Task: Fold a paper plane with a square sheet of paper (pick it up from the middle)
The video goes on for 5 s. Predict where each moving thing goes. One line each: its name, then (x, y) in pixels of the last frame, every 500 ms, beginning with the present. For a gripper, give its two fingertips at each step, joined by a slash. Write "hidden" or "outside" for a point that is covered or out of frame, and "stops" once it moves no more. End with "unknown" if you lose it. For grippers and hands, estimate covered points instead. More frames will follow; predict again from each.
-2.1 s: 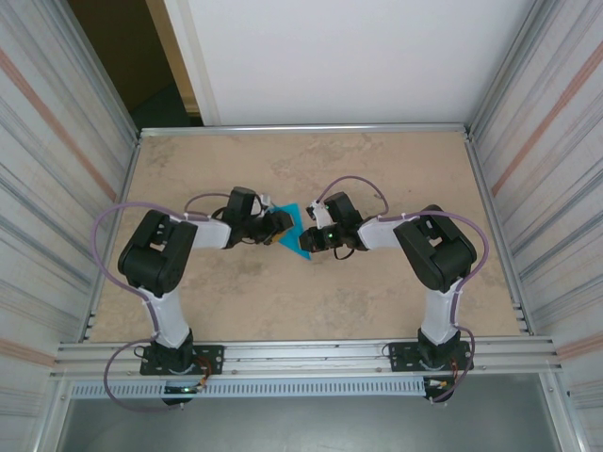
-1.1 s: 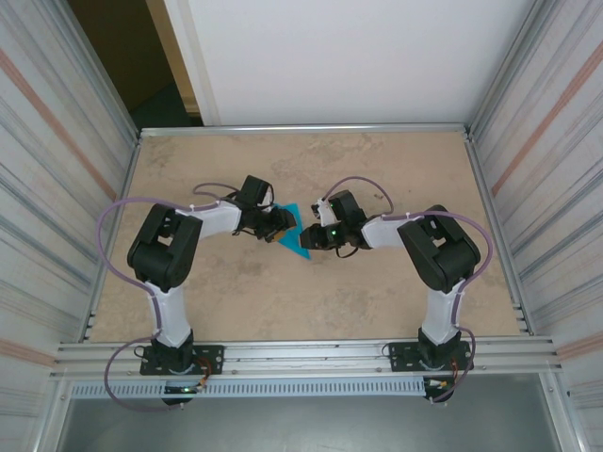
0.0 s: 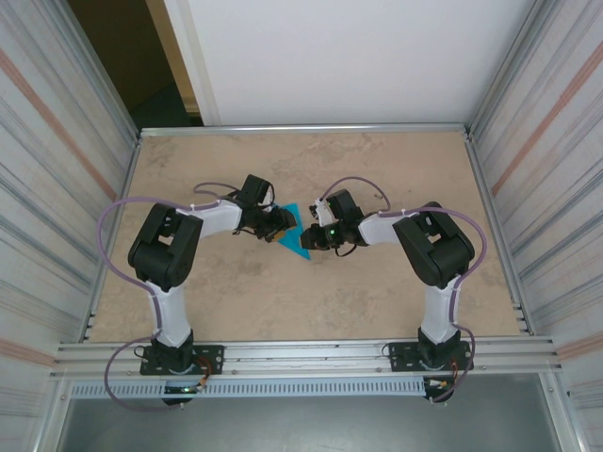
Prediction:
robot's left gripper: (284, 235)/(294, 229) (284, 234)/(294, 227) (287, 216)/(292, 212) (294, 222)/(295, 221) (298, 224)/(299, 223) (302, 226)/(303, 226) stops

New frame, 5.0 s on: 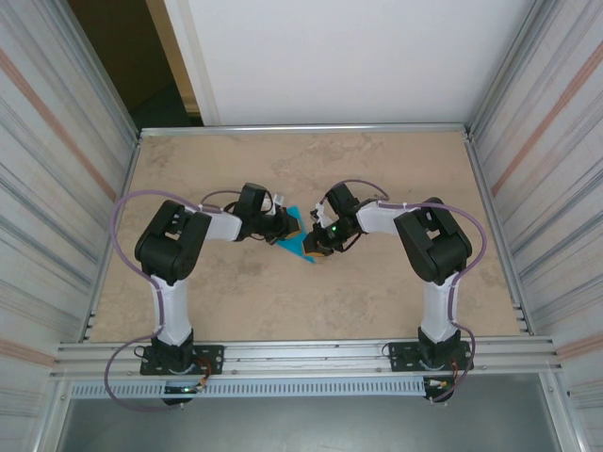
robot's right gripper: (303, 253)/(305, 253) (303, 254)/(305, 254) (303, 254)/(306, 255) (308, 233)/(311, 234) (298, 245)/(300, 245) (302, 248)/(303, 249) (303, 249)/(304, 249) (302, 249)/(303, 249) (299, 239)/(299, 239) (298, 243)/(298, 243) (307, 256)/(307, 256)

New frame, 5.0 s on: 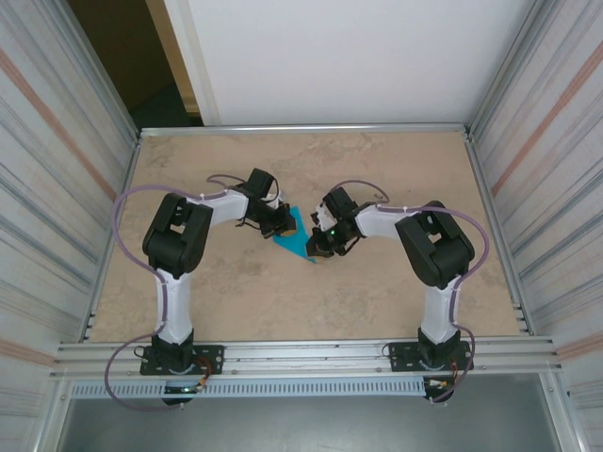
robot's left gripper: (295, 232)/(296, 232) (296, 232)/(296, 232) (296, 232)/(297, 232) (298, 228)/(299, 228) (299, 224)/(300, 224) (287, 220)/(289, 219) (273, 205)/(274, 204) (295, 223)/(296, 223) (291, 229)/(292, 228) (273, 205)/(274, 204) (252, 202)/(263, 196)
robot's right gripper: (307, 255)/(307, 255) (320, 266)/(321, 267) (298, 242)/(299, 242) (303, 247)/(303, 247) (302, 247)/(302, 247) (303, 248)/(303, 248) (303, 248)/(303, 248) (303, 249)/(303, 249) (303, 249)/(303, 249) (303, 248)/(303, 248) (301, 226)/(309, 228)

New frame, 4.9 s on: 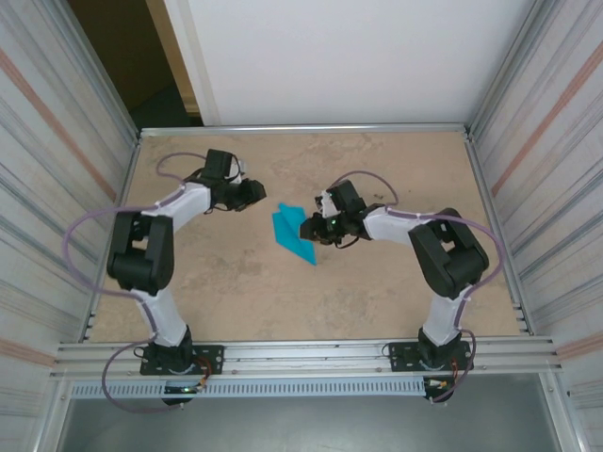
blue folded paper: (293, 232) (293, 232) (293, 231) (294, 220) (294, 176) (285, 171) (284, 169) (285, 168) (286, 168) (290, 166) (284, 173)
robot's left gripper: (256, 201)/(265, 196) (231, 217)/(253, 205) (233, 212)/(253, 200) (237, 212)/(256, 201) (266, 188)/(277, 184) (281, 184)/(286, 181) (285, 181)/(288, 179) (287, 178)/(289, 177) (286, 177)/(287, 175) (286, 173)/(286, 172) (279, 184)/(280, 183)
robot's right gripper: (300, 235)/(305, 237) (309, 217)/(317, 220) (299, 224)/(304, 225) (300, 218)/(300, 218) (299, 171)/(299, 171) (297, 163)/(297, 163) (295, 162)/(295, 162) (295, 162)/(295, 162) (295, 161)/(295, 162) (295, 161)/(296, 163) (320, 162)/(329, 168)

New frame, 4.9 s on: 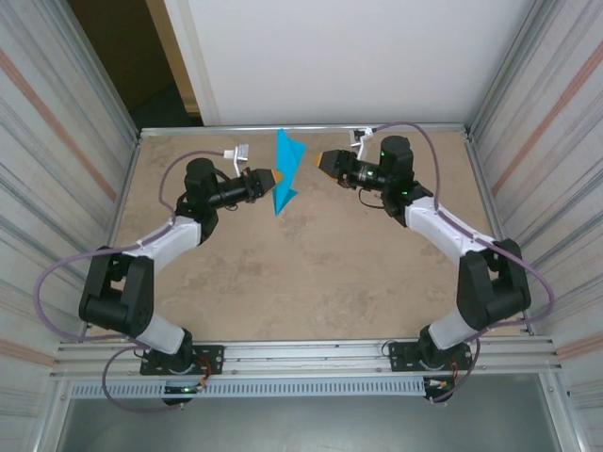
blue folded paper: (287, 169) (270, 191) (259, 197) (266, 208) (270, 212) (275, 214) (282, 217) (276, 217) (272, 211) (290, 225) (305, 236)
robot's left gripper: (282, 178)/(283, 178) (274, 194)/(276, 195) (259, 208)/(260, 209) (265, 216)/(267, 219) (274, 219)/(280, 224) (296, 234)/(309, 240) (278, 224)/(295, 223) (268, 224)/(285, 222) (262, 218)/(279, 215) (270, 223)/(282, 218) (297, 243)/(300, 241)
robot's right gripper: (313, 160)/(319, 165) (345, 182)/(359, 187) (358, 190)/(374, 196) (361, 192)/(376, 198) (360, 192)/(376, 198) (361, 192)/(377, 199) (358, 194)/(374, 203) (358, 194)/(374, 202) (354, 199)/(370, 207) (331, 212)/(346, 220) (313, 227)/(317, 230)

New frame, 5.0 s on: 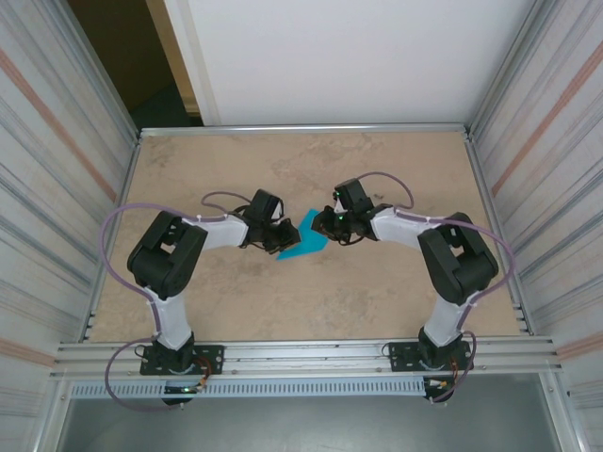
blue folded paper: (305, 236) (305, 235) (305, 234) (304, 234) (305, 232) (305, 229) (305, 226) (304, 226) (310, 221) (319, 217) (324, 219)
robot's left gripper: (297, 243)/(299, 241) (298, 242)/(298, 242) (293, 238)/(295, 237) (290, 245)/(292, 244) (290, 243)/(291, 242) (290, 243)/(291, 242) (290, 243)/(291, 242) (290, 243)/(291, 241) (286, 236)/(292, 232) (307, 236)/(318, 241) (310, 233)/(320, 243)
robot's right gripper: (313, 228)/(317, 230) (307, 241)/(307, 241) (308, 244)/(308, 244) (309, 234)/(315, 237) (319, 230)/(329, 239) (314, 234)/(321, 241) (310, 230)/(314, 235) (309, 232)/(311, 234) (317, 228)/(317, 228) (326, 228)/(326, 228) (329, 228)/(329, 229)

